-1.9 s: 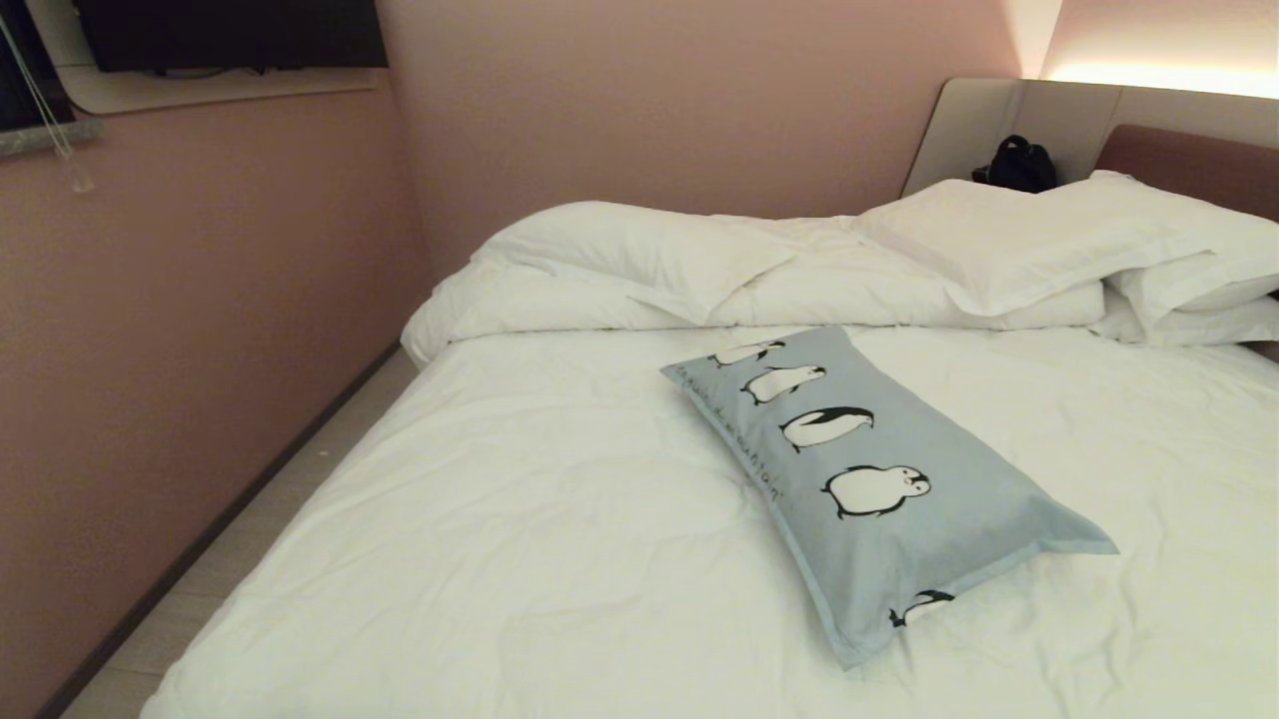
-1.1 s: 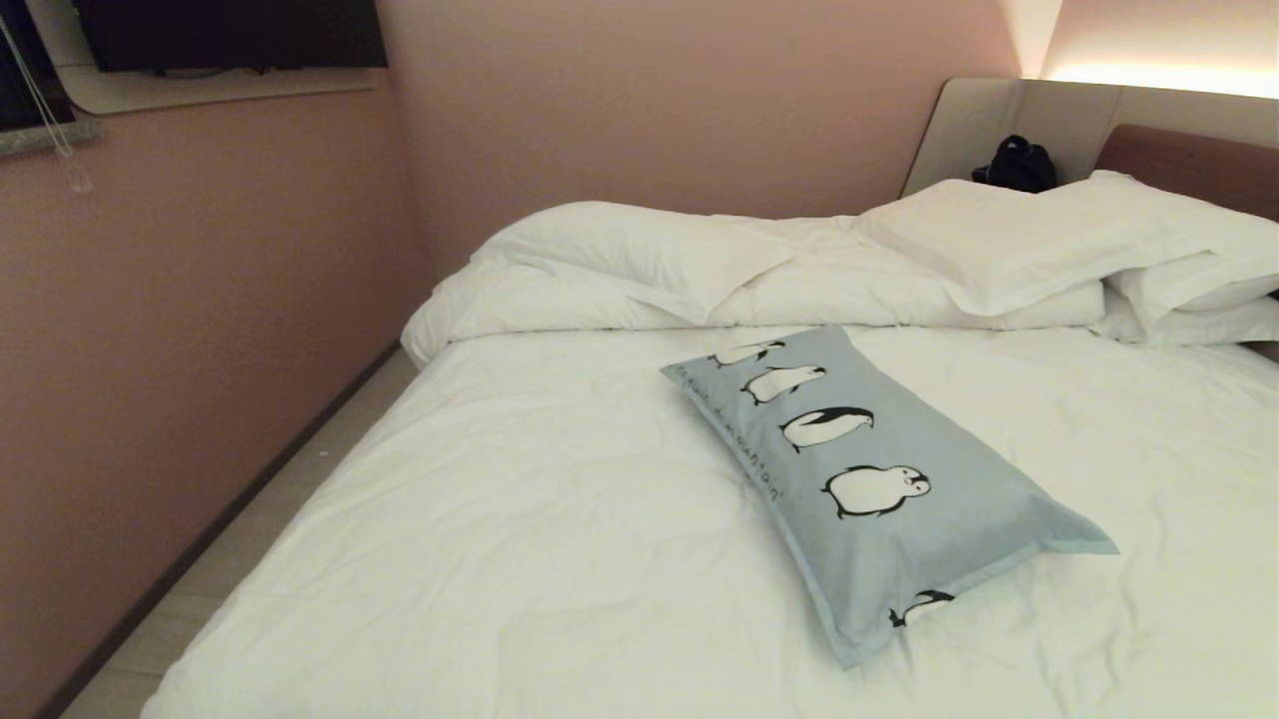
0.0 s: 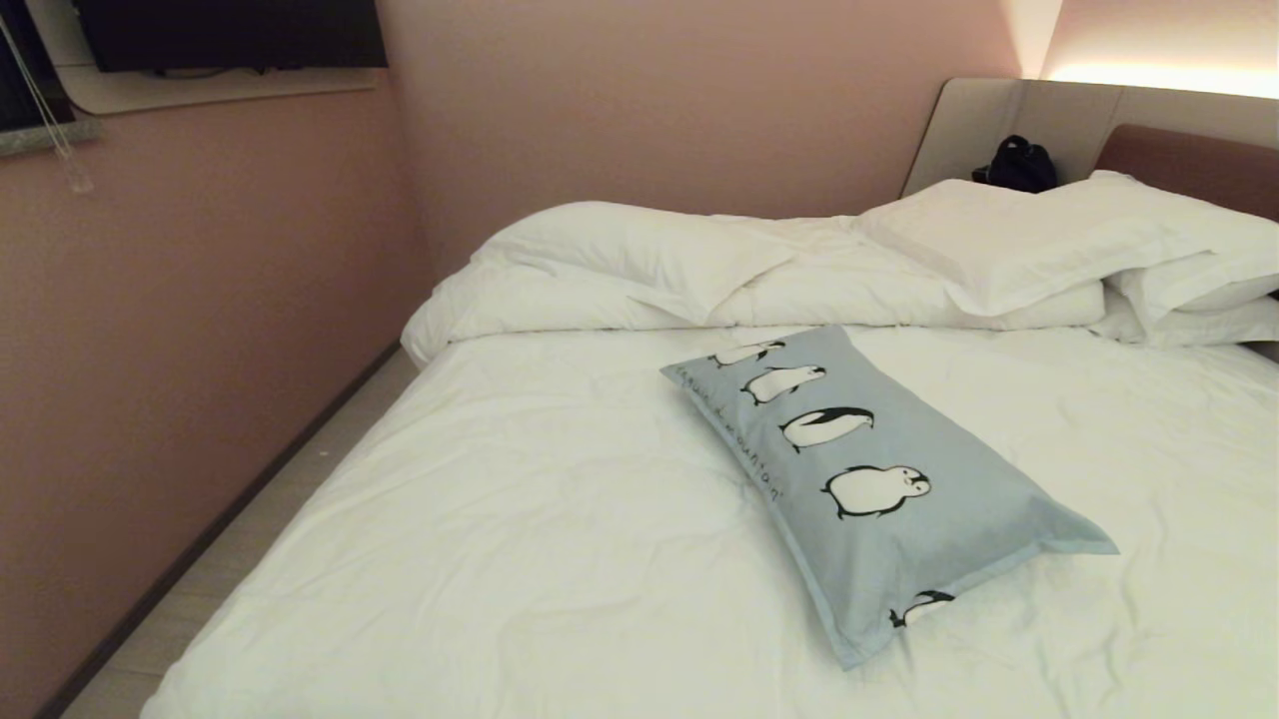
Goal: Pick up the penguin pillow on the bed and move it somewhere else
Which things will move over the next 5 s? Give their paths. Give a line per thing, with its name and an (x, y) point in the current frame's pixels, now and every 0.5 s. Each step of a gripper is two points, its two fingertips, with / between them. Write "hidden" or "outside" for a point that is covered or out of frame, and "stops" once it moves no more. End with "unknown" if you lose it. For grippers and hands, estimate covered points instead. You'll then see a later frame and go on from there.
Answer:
robot's right gripper: outside outside (1190, 570)/(1190, 570) (1055, 411)/(1055, 411) (956, 394)/(957, 394) (901, 415)/(901, 415) (877, 425)/(886, 424) (859, 408)/(904, 402) (843, 427)/(901, 420) (829, 461)/(886, 453) (833, 477)/(875, 471)

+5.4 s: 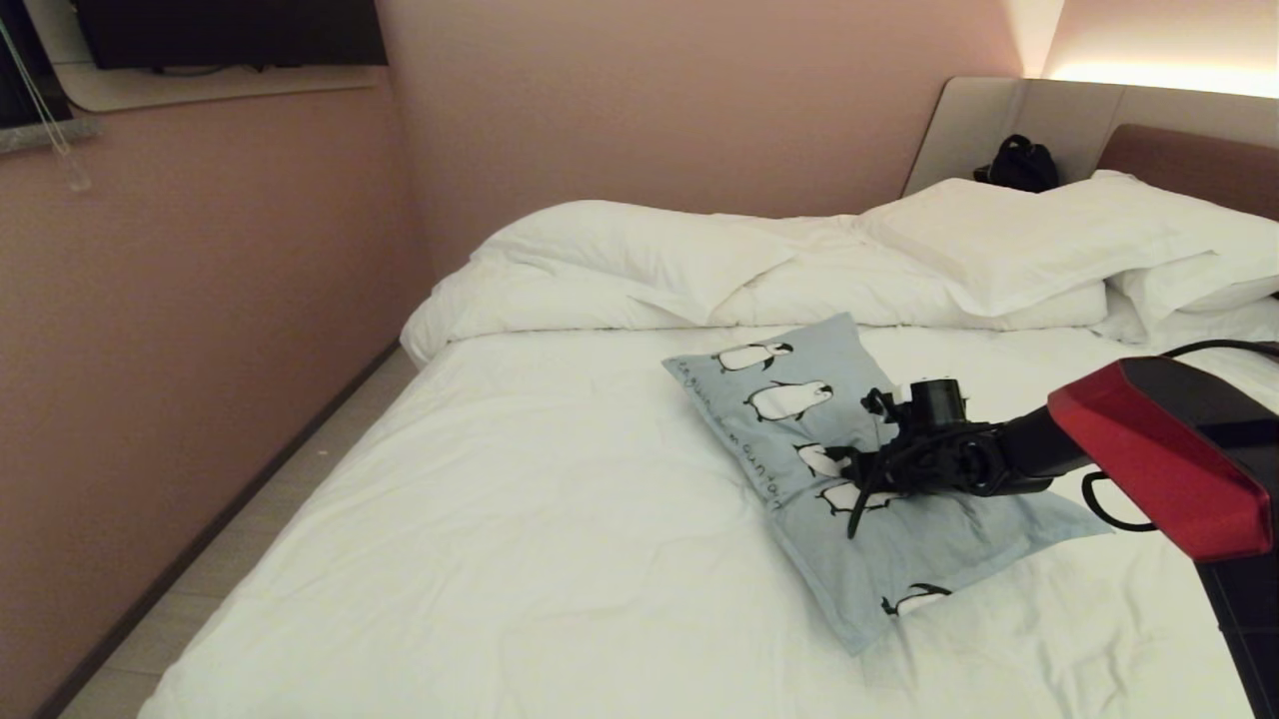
blue penguin pillow: (867, 477) (871, 472) (888, 454) (935, 426) (999, 383) (1058, 368) (1103, 358) (1118, 365) (1107, 388) (1104, 405) (1094, 404)
robot's right gripper: (840, 478)/(868, 474) (855, 452)/(862, 451) (866, 414)/(867, 414) (896, 354)/(897, 355) (948, 299)/(950, 299) (1023, 277)/(1025, 278) (1083, 259)/(1084, 260) (1083, 267)/(1085, 267) (1076, 285)/(1078, 286) (1059, 305)/(1060, 305) (1049, 302)/(1050, 303)

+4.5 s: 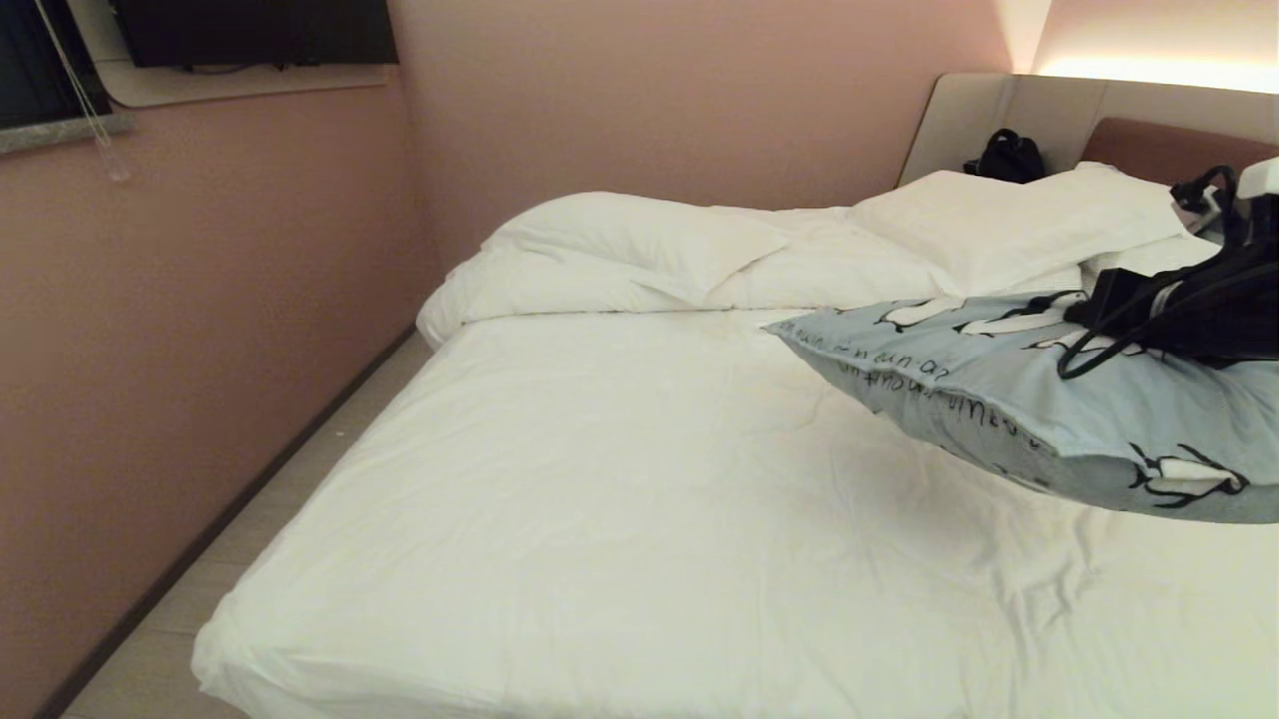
blue penguin pillow: (1105, 405) (1095, 404) (1089, 405) (1090, 409) (1094, 413) (1101, 406) (1110, 394) (1121, 386) (1131, 389) (1141, 399) (1145, 404)
robot's right gripper: (1060, 303)/(1062, 304) (1049, 303)/(1050, 304) (1045, 306)/(1046, 307) (1049, 312)/(1050, 312) (1056, 317)/(1058, 317) (1071, 315)/(1073, 316) (1093, 305)/(1094, 306) (1113, 287)/(1114, 288) (1127, 308)/(1128, 308) (1155, 316)/(1156, 317) (1157, 326)/(1158, 326)

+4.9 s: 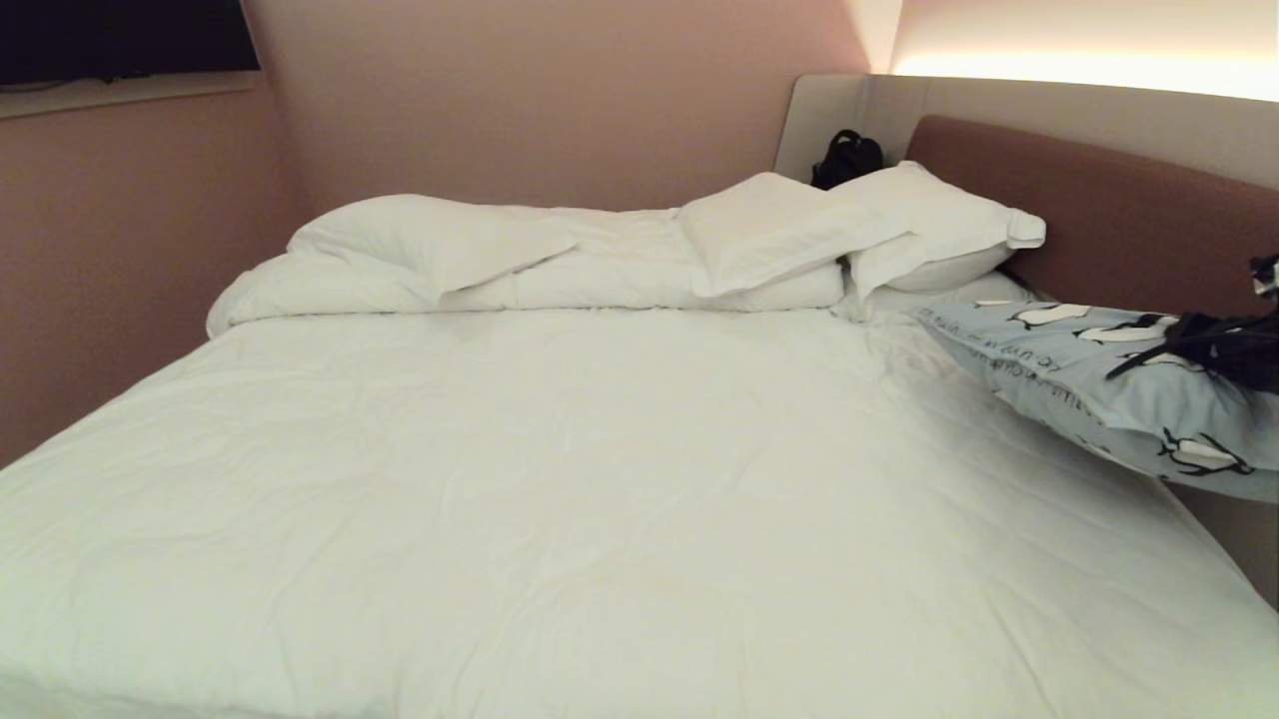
blue penguin pillow: (1149, 395) (1134, 428) (1119, 461) (1111, 467) stops
robot's right gripper: (1161, 317)/(1163, 318) (1136, 362)/(1138, 362) (1121, 428)/(1122, 428) (1122, 422)/(1146, 428) (1142, 391)/(1204, 403) (1132, 308)/(1212, 314) (1108, 341)/(1110, 341) (1183, 382)/(1183, 382) outside outside outside

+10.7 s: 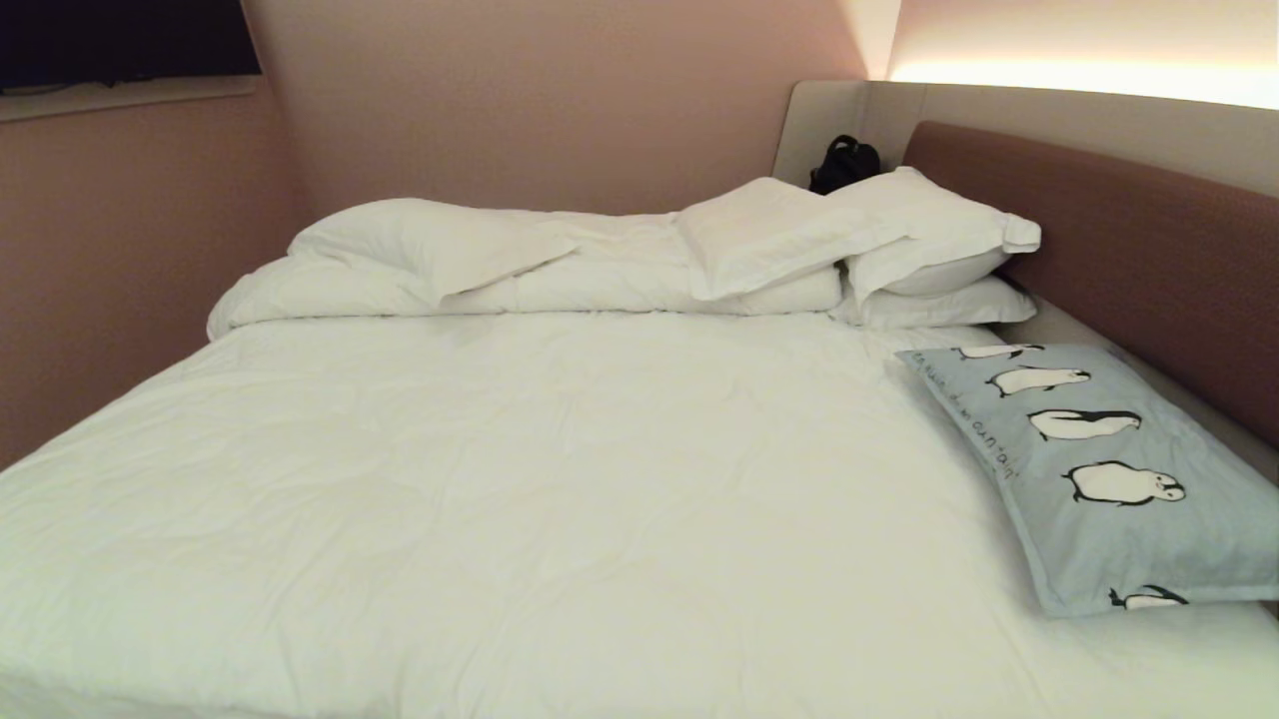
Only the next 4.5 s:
robot's right gripper: outside outside outside (1192, 410)/(1193, 410) (1103, 330)/(1103, 330) (1105, 345)/(1105, 345) (1112, 377)/(1137, 381) (1088, 393)/(1151, 405) (1072, 423)/(1146, 438) (1060, 466)/(1133, 483)

